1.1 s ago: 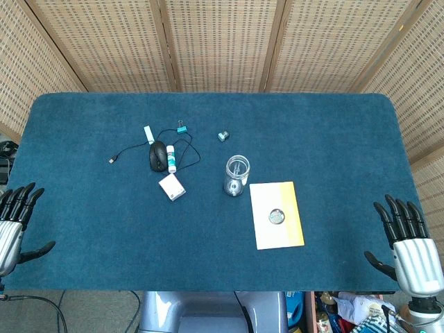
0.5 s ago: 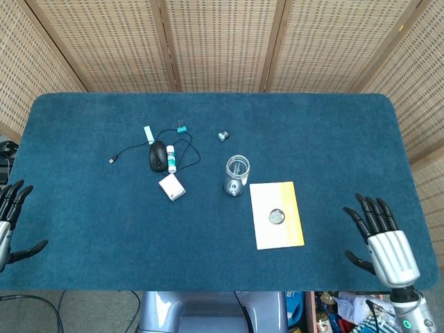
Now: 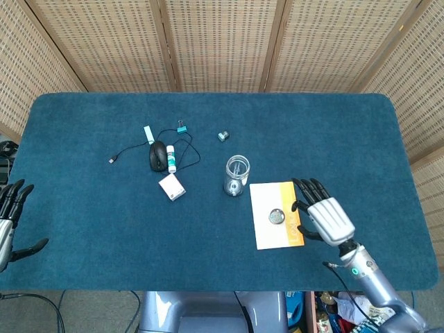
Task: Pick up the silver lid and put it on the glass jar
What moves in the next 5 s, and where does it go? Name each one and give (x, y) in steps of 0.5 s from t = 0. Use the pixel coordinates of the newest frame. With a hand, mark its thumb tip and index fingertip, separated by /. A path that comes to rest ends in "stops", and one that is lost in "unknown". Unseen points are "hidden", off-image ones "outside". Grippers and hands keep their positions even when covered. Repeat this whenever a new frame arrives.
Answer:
silver lid: (277, 216) (277, 216) (277, 216) (277, 216) (278, 217) (289, 209) (314, 190) (281, 164) (241, 159) (237, 161) (242, 163)
right robot hand: (298, 227)/(293, 210) (288, 216)/(284, 205) (282, 218)/(278, 210) (281, 219)/(278, 212) (281, 219)/(279, 214) (291, 211)/(290, 206) (314, 192)/(315, 186) (281, 164)/(282, 158) (242, 159)/(241, 153) (237, 161)/(236, 155) (243, 162)/(243, 157)

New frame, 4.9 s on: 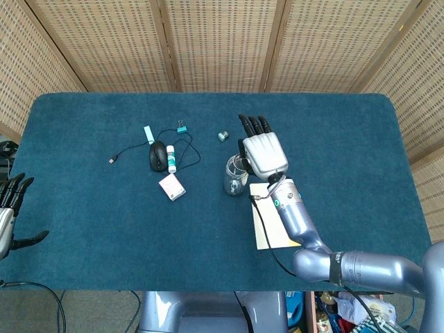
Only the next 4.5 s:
right robot hand: (243, 162)/(243, 157) (242, 163)/(241, 158) (243, 174)/(230, 126) (254, 173)/(241, 126) (261, 180)/(248, 160) (256, 181)/(244, 159) (253, 182)/(241, 161) (253, 182)/(241, 163) (250, 181)/(237, 162) (265, 188)/(250, 142)

